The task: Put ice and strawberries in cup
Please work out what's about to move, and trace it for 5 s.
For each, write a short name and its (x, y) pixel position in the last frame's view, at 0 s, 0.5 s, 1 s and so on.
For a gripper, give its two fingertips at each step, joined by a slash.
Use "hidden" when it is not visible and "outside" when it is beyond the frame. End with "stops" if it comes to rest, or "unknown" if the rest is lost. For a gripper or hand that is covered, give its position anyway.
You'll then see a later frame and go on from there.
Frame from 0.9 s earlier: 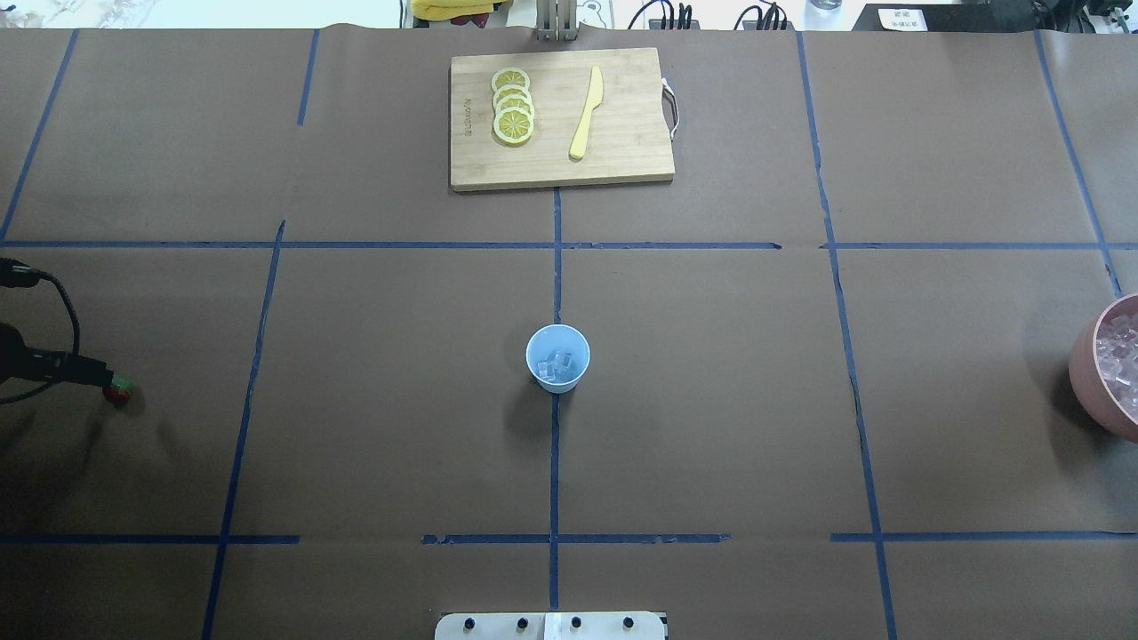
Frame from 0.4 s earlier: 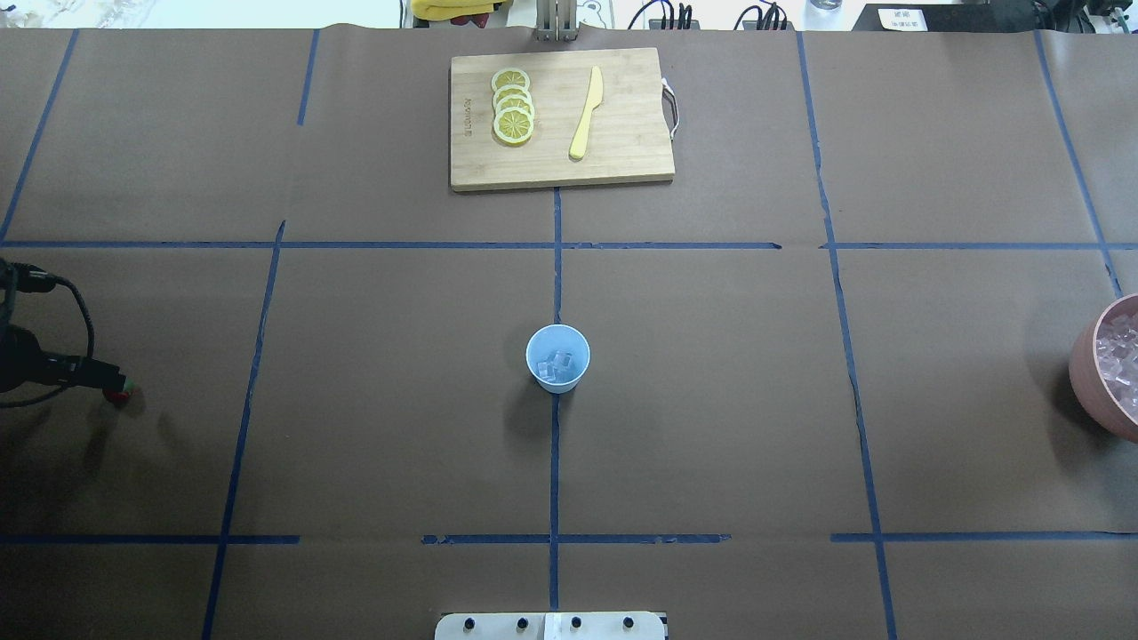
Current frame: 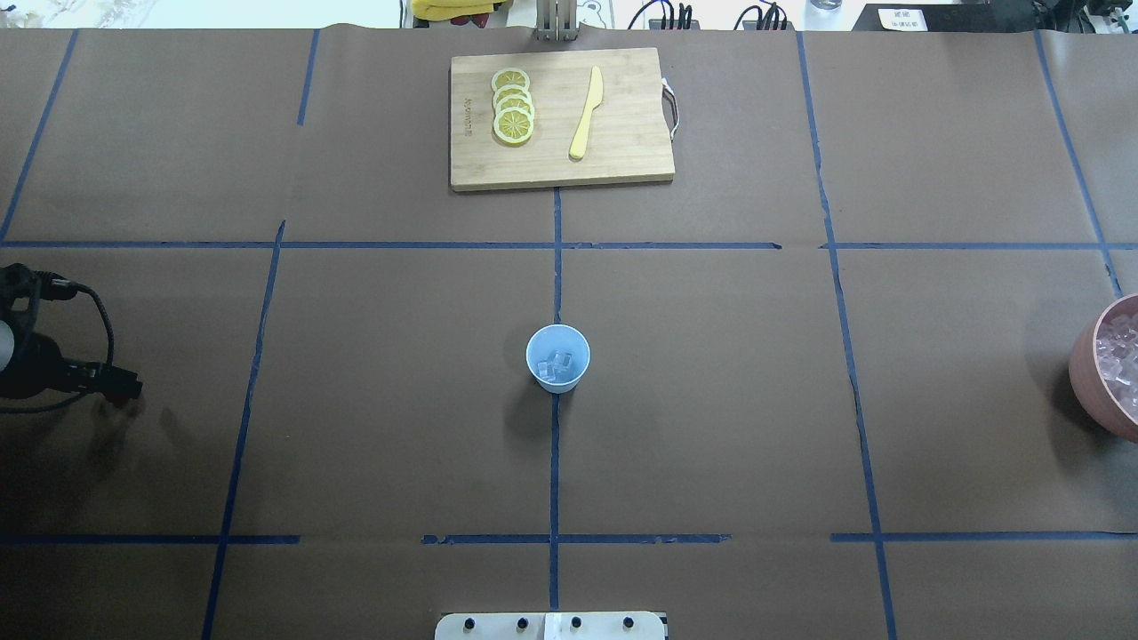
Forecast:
red strawberry: hidden hidden hidden hidden hidden (470, 301) (535, 306) hidden (548, 364) (549, 357) (549, 354)
robot's left gripper: (91, 407)/(151, 413) (106, 412)/(148, 416) (127, 403)/(147, 405) (165, 378)/(186, 379) (307, 336)/(331, 332) (477, 323)/(500, 316) (548, 341)/(570, 333) (551, 361)/(575, 352) (527, 368)/(593, 346) (455, 364)/(528, 353) (241, 279)/(312, 293)

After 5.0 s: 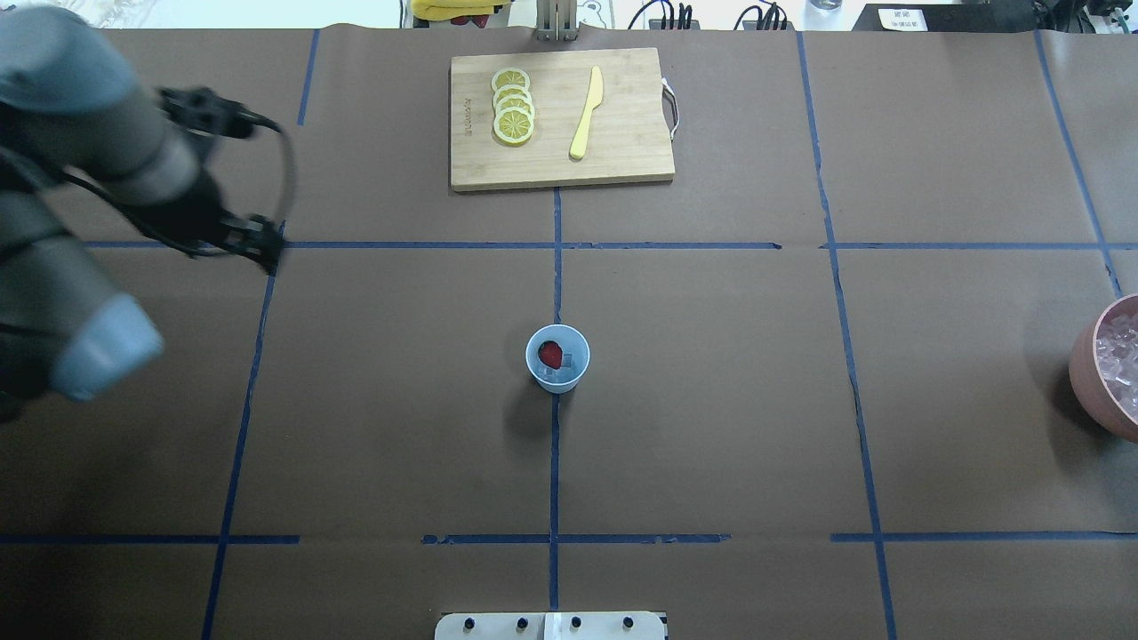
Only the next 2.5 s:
robot's left gripper: (218, 272)/(289, 287) outside outside outside stops

